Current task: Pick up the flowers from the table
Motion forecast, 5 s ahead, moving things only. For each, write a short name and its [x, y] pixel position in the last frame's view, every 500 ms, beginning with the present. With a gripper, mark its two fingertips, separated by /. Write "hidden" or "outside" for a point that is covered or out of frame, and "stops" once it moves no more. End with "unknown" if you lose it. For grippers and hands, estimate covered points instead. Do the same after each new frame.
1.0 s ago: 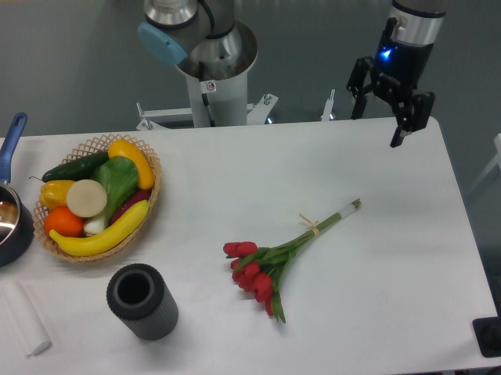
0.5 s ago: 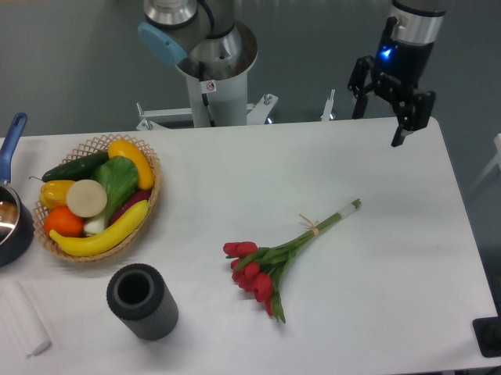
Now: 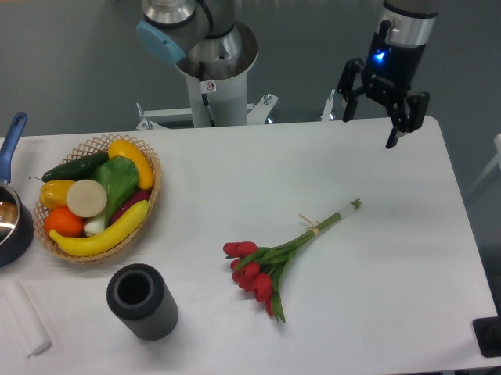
gripper: [387, 146]/[347, 122] [372, 167]/[328, 144] [334, 205]/[290, 181] [320, 227]/[279, 204] [320, 247]/[282, 224] [312, 258]/[278, 232] [304, 262]/[274, 234] [301, 261]/[272, 233] [298, 261]/[271, 235] [294, 259]/[274, 241] [291, 256]/[278, 246]

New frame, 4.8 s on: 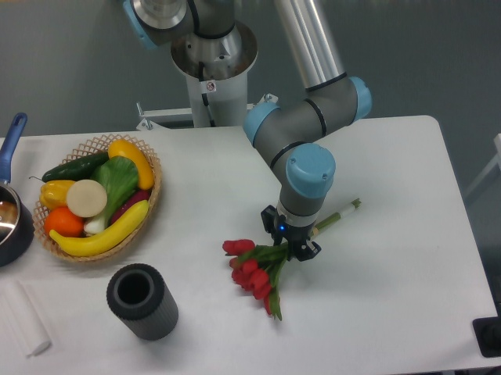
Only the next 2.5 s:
red tulip bouquet: [277, 255] [279, 259] [283, 264] [284, 268] [290, 248] [318, 222]
gripper: [292, 257]/[277, 244] [292, 257]/[280, 247] [298, 261]/[287, 251] [304, 263]/[291, 254] [304, 245]/[286, 235] [327, 228]/[307, 218]

